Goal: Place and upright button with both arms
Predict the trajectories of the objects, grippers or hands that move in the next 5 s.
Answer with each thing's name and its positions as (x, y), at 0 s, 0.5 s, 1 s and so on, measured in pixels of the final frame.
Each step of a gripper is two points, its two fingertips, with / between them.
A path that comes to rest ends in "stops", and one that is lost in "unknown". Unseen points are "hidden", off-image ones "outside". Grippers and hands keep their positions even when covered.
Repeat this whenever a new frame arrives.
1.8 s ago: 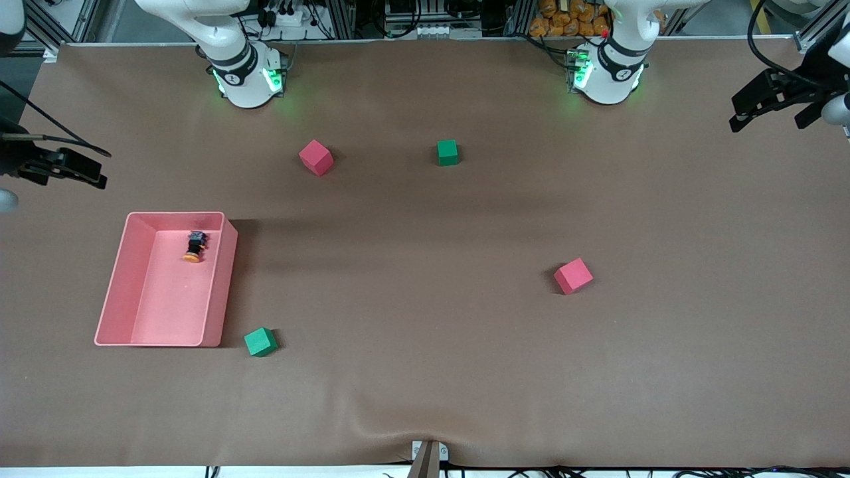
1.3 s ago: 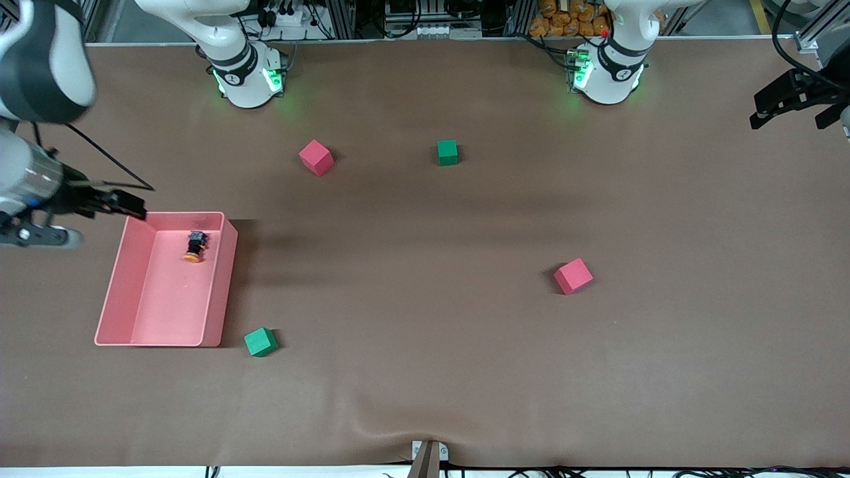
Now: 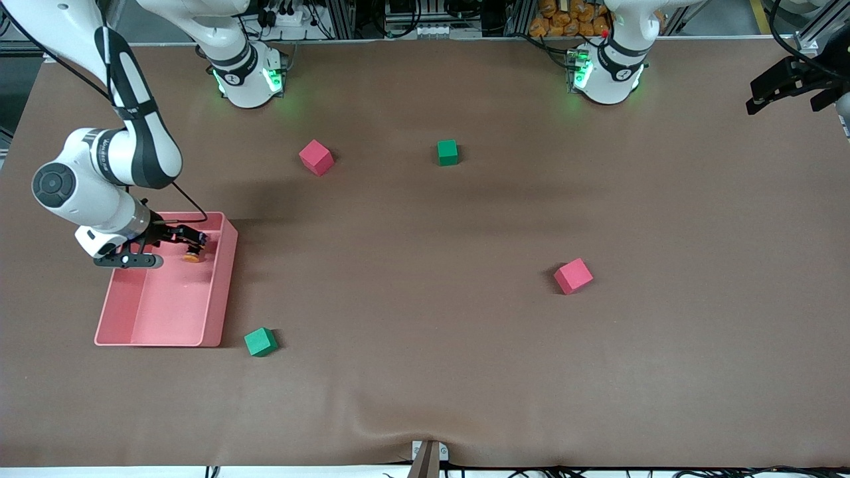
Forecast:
black button with orange cap: (195, 247) (195, 247) (195, 247) (195, 247) (195, 247) (195, 247) (195, 247) (190, 248) (173, 264) (206, 267) (248, 267)
left gripper: (203, 247)/(161, 247) (203, 247)/(166, 247) (204, 247)/(172, 247) (209, 246)/(179, 246) (211, 244)/(183, 246) (209, 247)/(187, 247) (205, 247)/(188, 246) (199, 248)/(183, 247) (184, 264)/(166, 262) (216, 265)/(198, 266) (257, 262)/(240, 266)
right gripper: (749, 113)/(814, 110) (748, 111)/(814, 109) (747, 110)/(814, 108) (749, 108)/(815, 100) (743, 106)/(811, 100) (730, 105)/(798, 101) (719, 104)/(787, 101) (712, 98)/(780, 97) (706, 93)/(775, 90) (694, 107)/(761, 105) (680, 125)/(744, 124)

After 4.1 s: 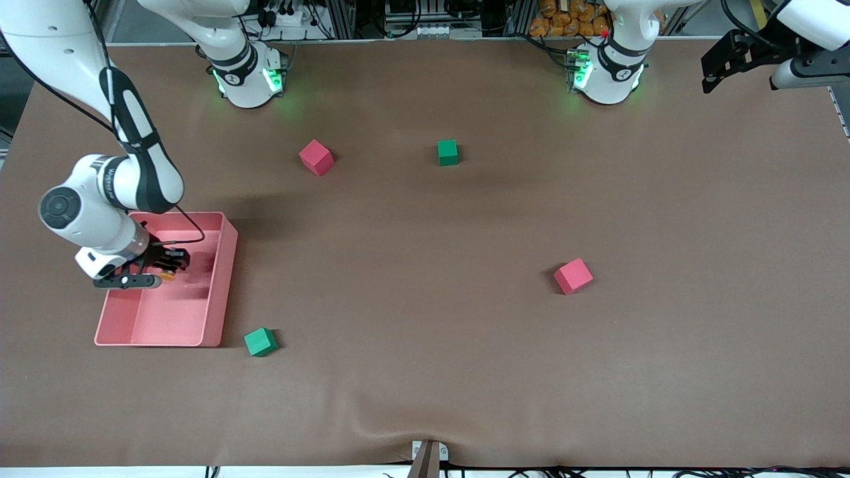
black button with orange cap: (170, 267) (212, 267) (255, 267) (389, 251) (447, 253) (450, 256) stops
left gripper: (181, 267)/(163, 266) (222, 264)/(205, 266) (264, 262)/(247, 266) (397, 246)/(381, 250) (455, 249)/(439, 253) (460, 251)/(443, 256) (451, 259)/(424, 266) (386, 263)/(344, 272) (271, 227)/(221, 235) (156, 191)/(98, 199) (79, 167)/(16, 176)
right gripper: (705, 92)/(774, 89) (692, 110)/(758, 108) (678, 128)/(742, 127) (675, 138)/(738, 137) (675, 141)/(737, 141) (649, 157)/(707, 158) (608, 169)/(666, 176) (556, 183)/(609, 194) (513, 207)/(561, 217) (469, 232)/(513, 239) (435, 247)/(473, 253)

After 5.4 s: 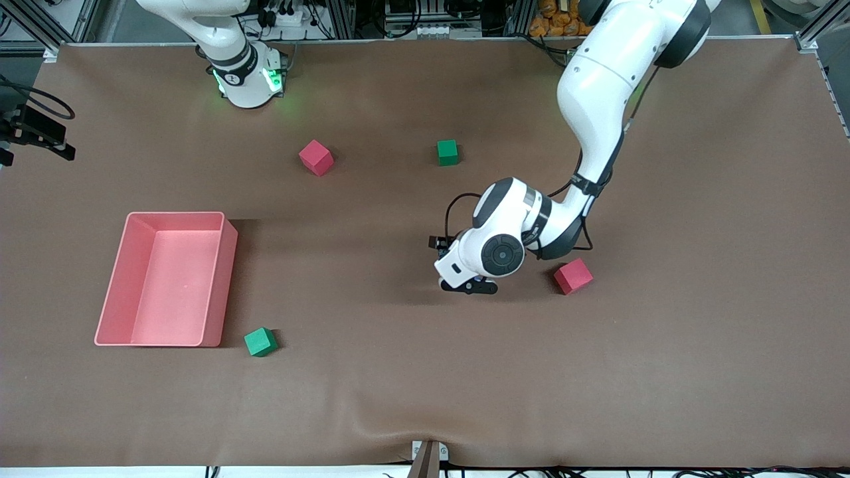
black button with orange cap: hidden hidden hidden hidden hidden (408, 243) (403, 247) (398, 252) (397, 256) (398, 259) (400, 263)
right gripper: (432, 255)/(467, 259) (431, 260)/(465, 263) (436, 261)/(459, 263) (434, 259)/(450, 260) (417, 251)/(434, 250) (400, 243)/(417, 241) (395, 249)/(412, 246) (390, 254)/(407, 253) (385, 248)/(408, 244) (381, 236)/(412, 227) (377, 224)/(416, 209)

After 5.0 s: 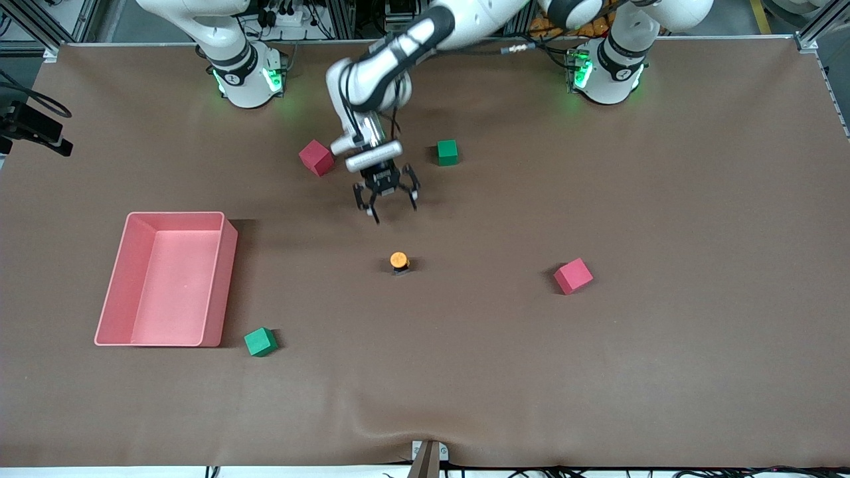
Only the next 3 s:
right gripper: (377, 223)/(416, 208) (390, 171)/(434, 153) (492, 183)/(547, 161) (611, 201)/(676, 182) (722, 200)/(788, 186) (791, 188)/(849, 175) (778, 179)/(849, 174)

